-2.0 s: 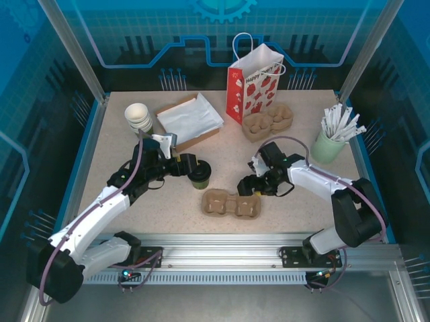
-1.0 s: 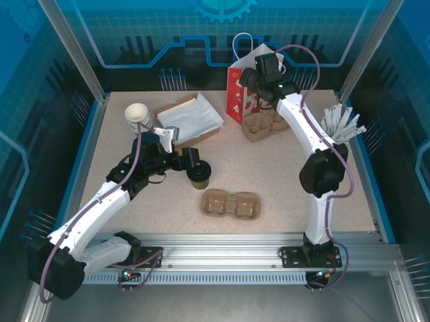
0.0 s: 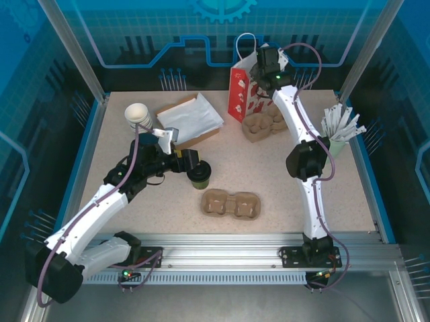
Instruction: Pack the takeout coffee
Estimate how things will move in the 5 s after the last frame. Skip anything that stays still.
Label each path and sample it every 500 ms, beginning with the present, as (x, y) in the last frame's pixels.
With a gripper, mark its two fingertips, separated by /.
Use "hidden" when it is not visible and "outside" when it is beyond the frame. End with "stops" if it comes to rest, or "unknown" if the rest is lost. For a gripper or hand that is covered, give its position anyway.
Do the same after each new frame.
red and white paper bag: (257, 84) (258, 83) (249, 68) (254, 81) (253, 122) (245, 144) (242, 146) stops
robot's left gripper: (185, 154)/(199, 154) (185, 154)/(199, 155) (185, 154)/(199, 155) (182, 153)/(197, 154) (180, 154)/(195, 155) (179, 155)/(194, 156) (179, 155)/(194, 156) (183, 162)/(198, 163) (174, 177)/(190, 173) (171, 177)/(186, 175) (169, 177)/(185, 174)
robot's right gripper: (258, 70)/(263, 76) (261, 71)/(262, 72) (261, 62)/(262, 62) (268, 50)/(269, 50) (273, 109)/(273, 109) (260, 120)/(260, 120) (255, 124)/(258, 124) (269, 143)/(287, 135) (230, 212)/(239, 195) (230, 208)/(236, 193) (229, 207)/(231, 193)

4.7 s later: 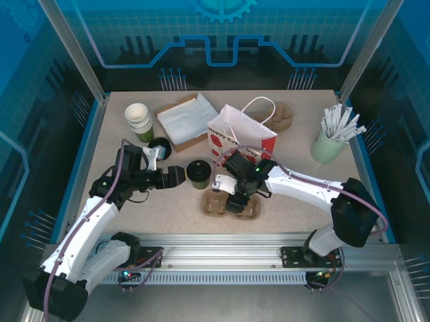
brown pulp cup carrier: (231, 204) (231, 204) (231, 204) (231, 204) (231, 205) (230, 205) (228, 205) (228, 199) (227, 165) (231, 109) (240, 96)
robot's left gripper: (170, 177)/(186, 175) (169, 176)/(185, 174) (169, 176)/(185, 174) (169, 176)/(185, 174) (169, 176)/(185, 174) (169, 176)/(185, 174) (169, 177)/(185, 175) (168, 176)/(184, 174) (162, 160)/(178, 157) (175, 127)/(191, 126) (204, 111)/(217, 115)
robot's right gripper: (230, 207)/(233, 192) (231, 209)/(232, 196) (231, 208)/(231, 197) (231, 209)/(231, 200) (232, 211)/(232, 201) (231, 210)/(231, 201) (229, 209)/(230, 202) (229, 205)/(229, 199) (224, 176)/(225, 169) (236, 109)/(242, 102) (242, 95)/(248, 92)

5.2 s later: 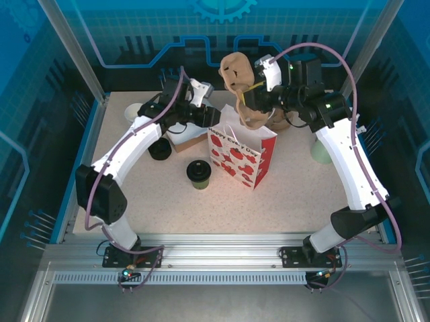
brown pulp cup carrier: (243, 91) (239, 99) (239, 109) (243, 116) (247, 120) (247, 123) (247, 126) (247, 128) stops
robot's left gripper: (211, 114)/(220, 117) (218, 116)/(221, 117) (219, 116)/(220, 116) (219, 116)/(220, 116) (219, 115)/(219, 115) stops
robot's right gripper: (243, 95)/(249, 92) (238, 103)/(243, 100) (239, 111)/(244, 108) (242, 116)/(247, 113) (248, 123)/(252, 121) (246, 127)/(251, 124) (245, 132)/(250, 128) (246, 132)/(250, 128) (246, 133)/(250, 129) stops

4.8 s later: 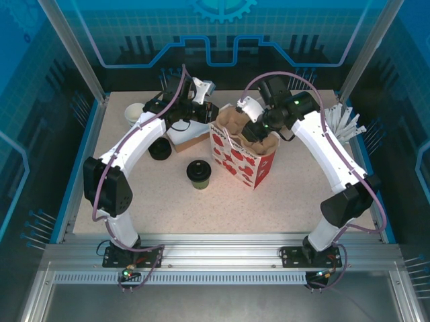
brown pulp cup carrier: (247, 131) (247, 132) (249, 138) (247, 142) (245, 145) (245, 149) hidden hidden hidden hidden hidden
robot's left gripper: (217, 113)/(219, 113) (216, 113)/(218, 113) (216, 113)/(219, 113) (212, 109)/(223, 111) (199, 102)/(212, 104) (185, 113)/(198, 115) (185, 118)/(198, 119) (184, 120)/(198, 121) (185, 124)/(198, 126) stops
robot's right gripper: (246, 135)/(249, 131) (246, 137)/(249, 133) (247, 140)/(251, 136) (242, 142)/(246, 138) (240, 145)/(244, 140) (239, 149)/(244, 145) (241, 155)/(246, 150) (240, 162)/(246, 156) (240, 165)/(248, 156) (238, 161)/(250, 148) (236, 141)/(250, 128)

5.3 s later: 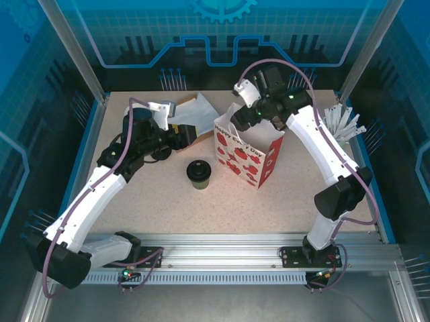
robot's left gripper: (183, 127)/(196, 129) (173, 140)/(187, 140) (147, 162)/(160, 154) (149, 163)/(162, 157) stops
robot's right gripper: (235, 121)/(251, 108) (217, 121)/(233, 102) (190, 172)/(200, 152) (194, 175)/(205, 157) (195, 176)/(205, 159) (194, 175)/(204, 160) (193, 175)/(204, 158) (193, 176)/(204, 159) (194, 176)/(204, 161) stops

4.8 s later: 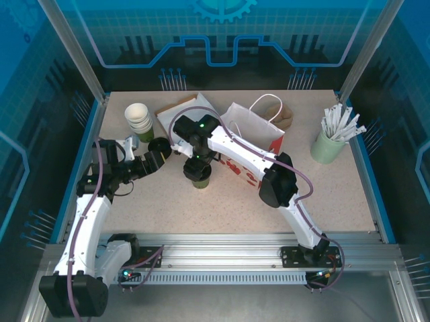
green coffee cup with black lid: (199, 174) (199, 174) (200, 169) (206, 116) (245, 105) (259, 119) (258, 127) (258, 134) (259, 138) (260, 141) (261, 144)
robot's left gripper: (151, 164)/(164, 158) (151, 163)/(164, 158) (152, 162)/(163, 157) (164, 141)/(176, 137) (203, 120)/(216, 120) (222, 113)/(232, 116) (228, 113)/(231, 114) (231, 115)/(231, 115) stops
robot's right gripper: (195, 177)/(204, 162) (195, 176)/(204, 164) (197, 172)/(205, 158) (209, 122)/(220, 107) (255, 110)/(269, 100) (259, 124)/(273, 114) (256, 129)/(268, 120) (256, 136)/(269, 126) (256, 144)/(267, 134) (257, 147)/(268, 138) (258, 151)/(269, 142)

